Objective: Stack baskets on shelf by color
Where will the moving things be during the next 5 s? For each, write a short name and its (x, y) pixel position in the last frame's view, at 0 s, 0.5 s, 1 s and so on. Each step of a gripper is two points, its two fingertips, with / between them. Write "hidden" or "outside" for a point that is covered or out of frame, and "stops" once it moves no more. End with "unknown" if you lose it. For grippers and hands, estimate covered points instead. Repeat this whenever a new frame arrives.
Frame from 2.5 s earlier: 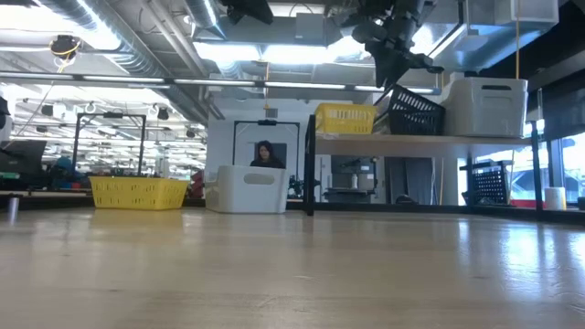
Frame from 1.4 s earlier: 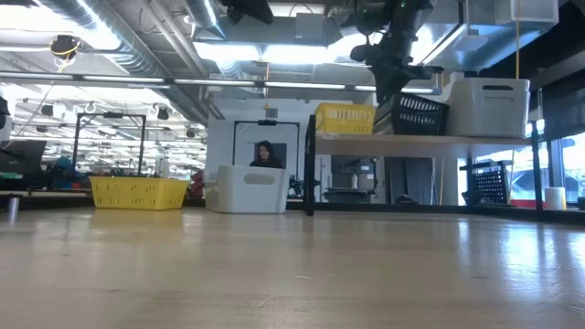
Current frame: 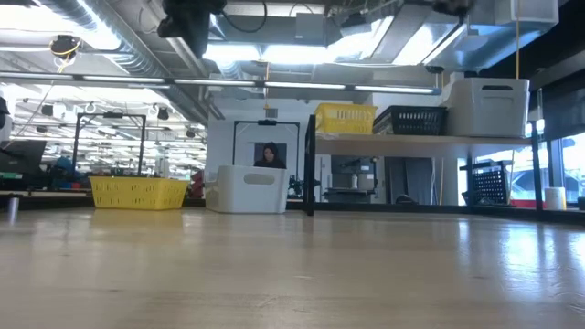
yellow perforated basket: hidden hidden hidden hidden hidden hidden (580, 60) (484, 29) (441, 51) (399, 73) (356, 95)
left gripper: (199, 58)/(203, 57) (201, 56)/(205, 56) (209, 48)/(213, 47) (211, 47)/(215, 46) (211, 47)/(215, 46) (211, 47)/(215, 46) (213, 46)/(217, 45) (223, 39)/(227, 38) (230, 37)/(233, 36) (236, 34)/(240, 34) (243, 32)/(247, 31)
right gripper: outside (550, 84)/(570, 87) (559, 133)/(583, 136) (574, 151)/(583, 155) (583, 171)/(583, 175) (583, 201)/(583, 203) (538, 85)/(544, 83) (443, 7)/(448, 7) (410, 28)/(415, 27) (378, 49)/(382, 48) (345, 69)/(349, 68)

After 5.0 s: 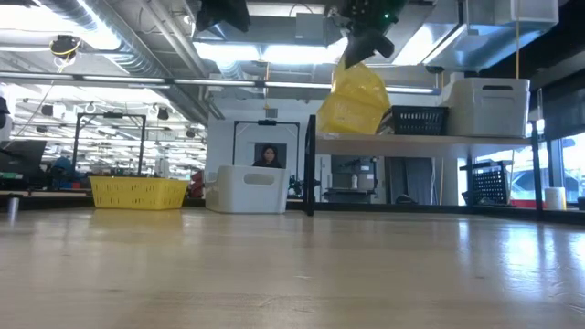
yellow perforated basket: (356, 95) (353, 109) (352, 114) stops
white plastic bin with handles: (246, 189) (246, 189) (246, 189) (246, 189) (246, 189) (246, 189) (246, 189) (241, 189) (240, 188) (245, 177) (266, 156)
left gripper: (243, 32)/(247, 31) (242, 33)/(246, 32) (233, 47)/(236, 46) (227, 96)/(230, 94) (227, 138)/(231, 135) (223, 159)/(228, 155) (224, 170)/(229, 165) (225, 184)/(228, 180) (225, 182)/(228, 179) (217, 166)/(221, 164) (202, 140)/(209, 137)
right gripper: (345, 69)/(349, 68) (343, 49)/(349, 49) (341, 32)/(349, 32) (367, 21)/(374, 21) (377, 19)/(383, 19) (377, 19)/(383, 19) (377, 19)/(383, 19) (378, 20)/(384, 20) stops

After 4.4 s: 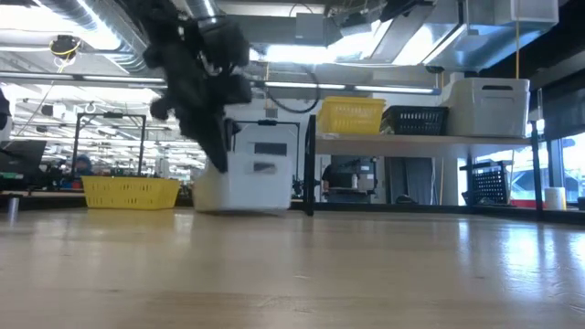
white plastic bin with handles: (243, 182) (252, 157) (319, 151) (314, 186) (312, 187) (312, 187) (312, 187) (312, 187) (312, 187) (312, 187) (323, 187)
left gripper: (223, 174)/(227, 171) (192, 137)/(199, 135) (241, 150)/(250, 146) (253, 157)/(268, 152) (257, 66)/(269, 64) outside outside outside outside outside outside
right gripper: (378, 21)/(385, 21) (382, 20)/(388, 20) outside outside outside outside outside outside (356, 107)/(373, 110) (363, 143)/(383, 145) (369, 167)/(390, 167)

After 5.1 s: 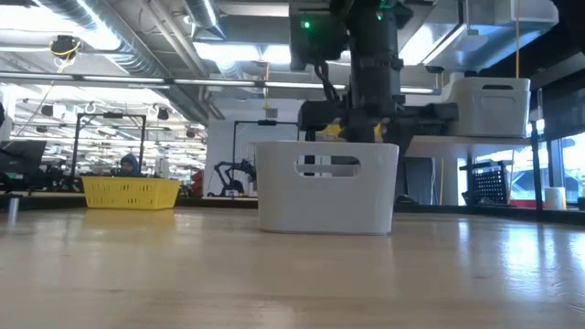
white plastic bin with handles: (326, 187) (309, 125) (302, 25) (352, 2) (406, 1) (425, 8) (444, 14) (463, 21) (479, 29) (481, 48) (483, 56)
right gripper: (370, 171)/(391, 171) (360, 118)/(369, 118) outside outside outside outside (478, 22)/(483, 23) (492, 26)/(497, 27) (507, 33)/(511, 34) (508, 50)/(513, 50) (509, 58)/(514, 58)

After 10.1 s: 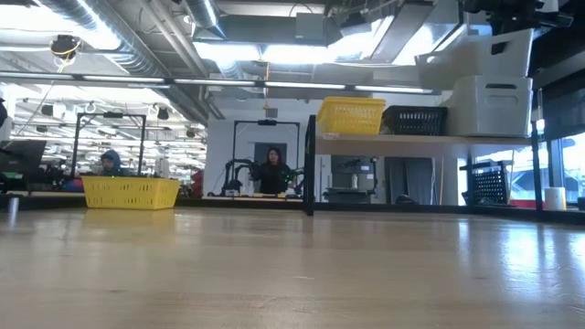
white plastic bin with handles: (473, 61) (472, 62) (471, 62) (471, 64) (471, 66) (470, 69) (469, 72) (469, 77) (470, 83) (471, 88) (473, 94)
right gripper: (497, 57)/(502, 57) (494, 56)/(503, 57) (490, 55)/(504, 57) (488, 55)/(505, 57) (487, 56)/(505, 58) (484, 55)/(500, 58) (482, 55)/(496, 58) (481, 56)/(493, 58) (480, 57)/(493, 59) (477, 49)/(488, 51) (473, 34)/(481, 36)

